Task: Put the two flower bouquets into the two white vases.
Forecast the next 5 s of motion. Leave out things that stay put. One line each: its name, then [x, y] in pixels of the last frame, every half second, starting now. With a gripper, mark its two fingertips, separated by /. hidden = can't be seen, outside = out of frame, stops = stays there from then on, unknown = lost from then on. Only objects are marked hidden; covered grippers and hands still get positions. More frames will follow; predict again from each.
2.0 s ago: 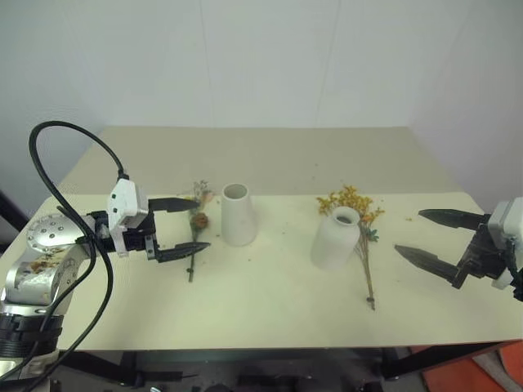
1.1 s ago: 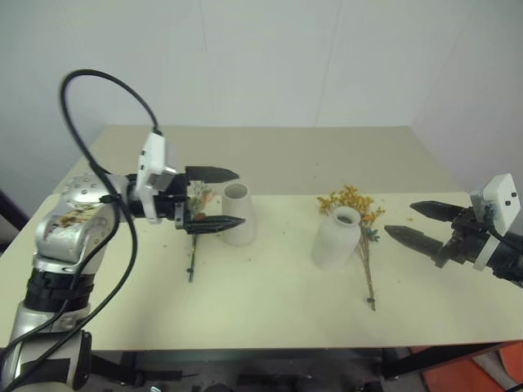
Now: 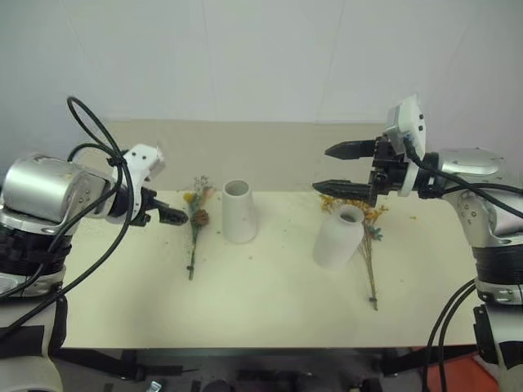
mixed dried bouquet with pine cone: [197, 220] [197, 220] [197, 220] [200, 221] [199, 156] [210, 63] [244, 52] [254, 93] [256, 152] [246, 160] [246, 160]
left gripper: [170, 206]/[188, 219] [185, 231]/[195, 246] [189, 239]/[202, 247] [189, 240]/[196, 244] [194, 190]/[199, 192] [214, 122]/[219, 124] [242, 118]/[248, 119] [244, 148]/[253, 151] [239, 167]/[257, 176] [229, 180]/[254, 203] [232, 195]/[253, 224]
right gripper: [324, 153]/[312, 185] [319, 158]/[309, 189] [322, 157]/[312, 189] [324, 166]/[313, 198] [327, 182]/[316, 213] [328, 184]/[315, 215] [327, 183]/[313, 214] [329, 181]/[314, 212] [333, 179]/[318, 210] [340, 182]/[324, 212] [370, 185]/[347, 216]

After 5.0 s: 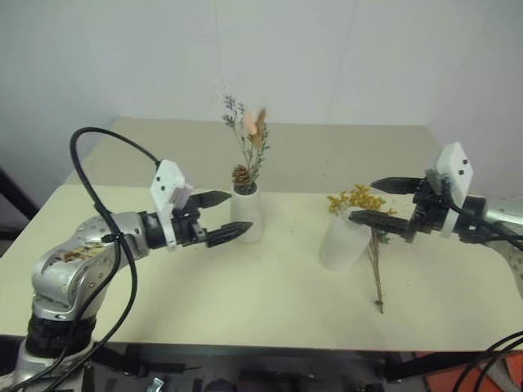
yellow flower bouquet: [364, 229] [364, 229] [361, 227] [359, 227] [362, 225] [394, 157] [403, 90] [390, 80] [376, 107] [369, 142] [355, 165]
left gripper: [232, 195]/[253, 224] [294, 190]/[310, 224] [325, 196]/[335, 230] [349, 196]/[359, 234] [342, 197]/[353, 234] [316, 185]/[329, 218] [307, 196]/[321, 226] [307, 204]/[320, 234] [308, 201]/[320, 232] [308, 197]/[320, 228] [306, 194]/[319, 225]
right gripper: [370, 185]/[347, 216] [413, 192]/[387, 217] [407, 249]/[379, 261] [387, 246]/[361, 269] [370, 248]/[365, 252] [395, 195]/[390, 199] [387, 144]/[380, 145] [372, 146]/[363, 145] [367, 161]/[347, 162] [373, 180]/[338, 187] [368, 200]/[337, 217]

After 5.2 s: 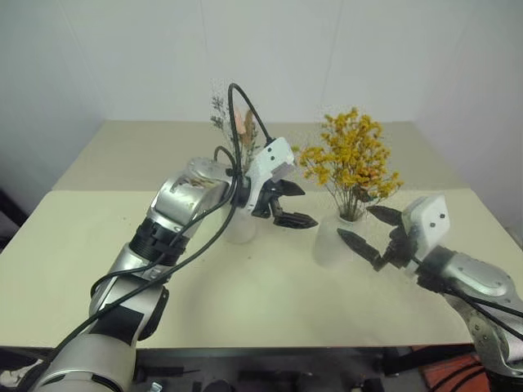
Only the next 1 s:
left gripper: [306, 193]/[319, 224] [284, 187]/[297, 219] [222, 204]/[236, 238]
right gripper: [366, 208]/[337, 229] [380, 213]/[353, 237] [397, 218]/[374, 245]

